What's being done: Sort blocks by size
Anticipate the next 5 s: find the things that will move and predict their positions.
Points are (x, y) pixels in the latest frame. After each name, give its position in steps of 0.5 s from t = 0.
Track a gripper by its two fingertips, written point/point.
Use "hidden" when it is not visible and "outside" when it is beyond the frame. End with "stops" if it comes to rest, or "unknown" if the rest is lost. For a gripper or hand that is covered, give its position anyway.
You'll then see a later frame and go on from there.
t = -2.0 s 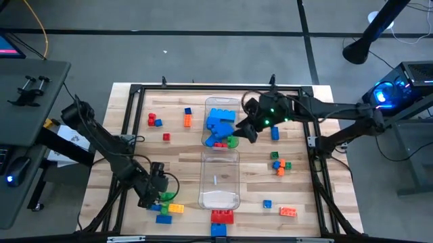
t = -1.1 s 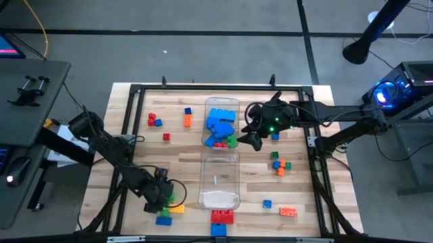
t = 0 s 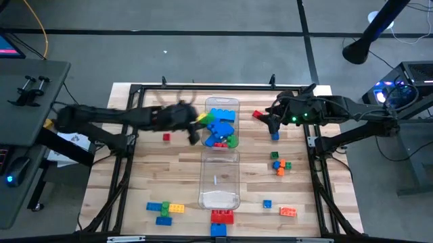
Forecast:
green block: (208, 119) (221, 124) (232, 129) stops
red rounded block: hidden hidden (152, 119) (152, 119) (152, 119) (153, 119) (176, 91) (212, 111) (223, 115) stops
robot's left gripper: (206, 120)/(207, 123) (222, 122)/(226, 129) (191, 107)/(199, 116) (145, 119)/(156, 118) (146, 117)/(157, 117) (153, 118)/(156, 118) (178, 87)/(180, 87) (219, 114)/(221, 116) (218, 117)/(224, 127) (177, 186)/(179, 201) (160, 203)/(172, 207)

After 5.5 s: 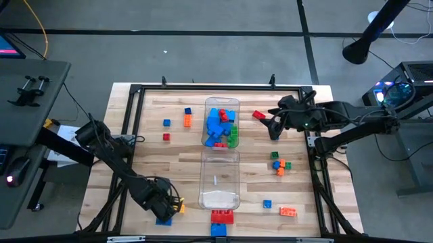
robot's left gripper: (162, 204)/(169, 205) (163, 206)/(168, 207) (167, 192)/(167, 193) (163, 187)/(165, 188) (159, 203)/(168, 205) (157, 202)/(169, 203) (167, 197)/(170, 198) (179, 144)/(182, 145) (225, 108)/(227, 110) (221, 110)/(228, 115) (205, 129)/(208, 135)
robot's right gripper: (260, 120)/(268, 112) (259, 121)/(267, 113) (259, 121)/(267, 113) (259, 121)/(267, 113) (259, 121)/(267, 113) (259, 121)/(267, 113) (259, 120)/(268, 113) (259, 120)/(267, 113) (258, 115)/(266, 108) (260, 115)/(268, 109) (275, 142)/(285, 140)

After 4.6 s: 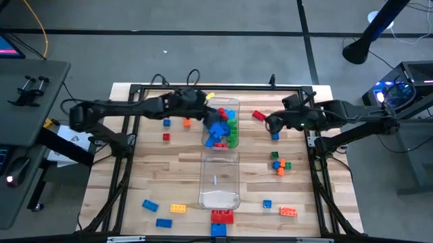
blue rectangular brick: (275, 133) (274, 133) (274, 132) (273, 132) (253, 145) (229, 161) (216, 186) stops
robot's left gripper: (217, 113)/(223, 119) (201, 130)/(204, 136) (196, 131)/(200, 136) (196, 131)/(200, 136) (196, 129)/(200, 134) (196, 125)/(201, 130) (196, 126)/(201, 131) stops
robot's right gripper: (265, 119)/(274, 114) (275, 140)/(286, 139) (273, 132)/(283, 130) (267, 133)/(277, 131) (258, 129)/(262, 127) (224, 167)/(226, 162) (216, 182)/(219, 168) (254, 221)/(257, 206) (240, 224)/(239, 213) (223, 219)/(224, 219) (225, 223)/(225, 223)

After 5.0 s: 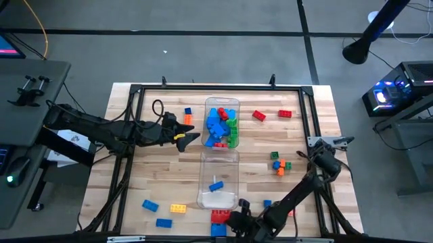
large red block: (222, 217) (232, 215) (242, 214) (250, 213) (250, 213) (250, 213) (250, 212) (253, 201) (258, 184) stops
large blue block: (219, 230) (227, 227) (235, 223) (242, 221) (242, 221) (242, 221) (242, 221) (246, 210) (252, 193) stops
robot's left gripper: (195, 128)/(200, 134) (195, 127)/(200, 134) (195, 127)/(200, 133) (194, 125)/(200, 131) (195, 129)/(200, 135) (195, 135)/(199, 141) (194, 138)/(198, 145) stops
robot's right gripper: (225, 223)/(225, 223) (227, 225)/(227, 225) (245, 222)/(245, 222) (259, 206)/(259, 206) (246, 218)/(246, 218) (257, 196)/(257, 196) (253, 220)/(253, 220) (258, 199)/(258, 199) (264, 178)/(264, 178) (266, 186)/(266, 185) (258, 206)/(259, 192)

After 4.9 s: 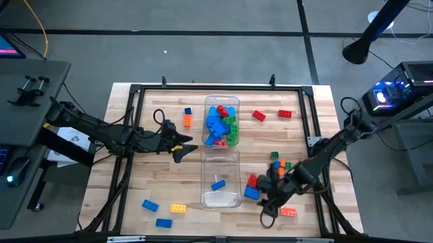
large red block: (258, 184) (258, 184) (258, 184) (258, 176) (256, 178) (254, 180) (253, 178) (252, 186) (259, 186) (266, 187) (271, 186)
large blue block: (252, 193) (252, 193) (252, 193) (249, 176) (247, 175) (244, 173) (244, 174) (242, 180) stops
small blue square brick: hidden hidden (267, 204) (267, 204) (267, 204) (267, 204) (267, 204) (267, 204) (270, 207) (273, 209) (275, 211)
robot's left gripper: (193, 139)/(198, 147) (190, 135)/(195, 144) (191, 130)/(196, 138) (190, 128)/(196, 136) (190, 127)/(196, 135) (190, 127)/(196, 135) (190, 127)/(196, 135) (190, 128)/(196, 135) (189, 128)/(196, 135) (190, 130)/(196, 138) (190, 133)/(196, 141)
robot's right gripper: (258, 204)/(259, 193) (263, 197)/(269, 185) (261, 193)/(264, 180) (260, 194)/(263, 180) (264, 186)/(265, 172) (257, 180)/(256, 166) (252, 177)/(251, 165) (250, 183)/(250, 181) (264, 187)/(264, 187) (263, 192)/(270, 187) (266, 196)/(282, 191)

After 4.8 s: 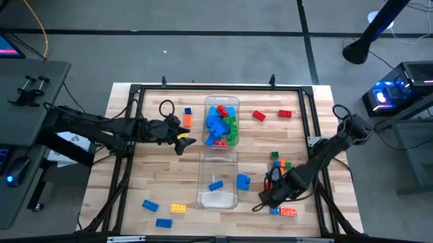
blue rectangular brick: (216, 186) (216, 186) (216, 186) (216, 186) (214, 188) (210, 194) (207, 197) stops
large red block: (271, 186) hidden hidden (256, 180) (228, 170) (221, 172) (216, 173) stops
small blue square brick: (275, 211) (275, 211) (276, 215) (277, 223) stops
robot's left gripper: (190, 132)/(196, 140) (190, 133)/(195, 141) (190, 132)/(195, 140) (190, 131)/(196, 139) (190, 130)/(196, 137) (191, 131)/(197, 139) (203, 143)/(209, 154) (212, 167)/(222, 175) (202, 143)/(212, 152) (185, 136)/(192, 144) (176, 146)/(180, 155)
robot's right gripper: (268, 198)/(282, 192) (264, 196)/(279, 191) (264, 196)/(276, 191) (256, 176)/(265, 172) (222, 174)/(227, 167) (215, 158)/(220, 152) (230, 142)/(235, 136) (249, 134)/(256, 127) (236, 164)/(240, 155) (211, 179)/(219, 176) (211, 175)/(223, 173)

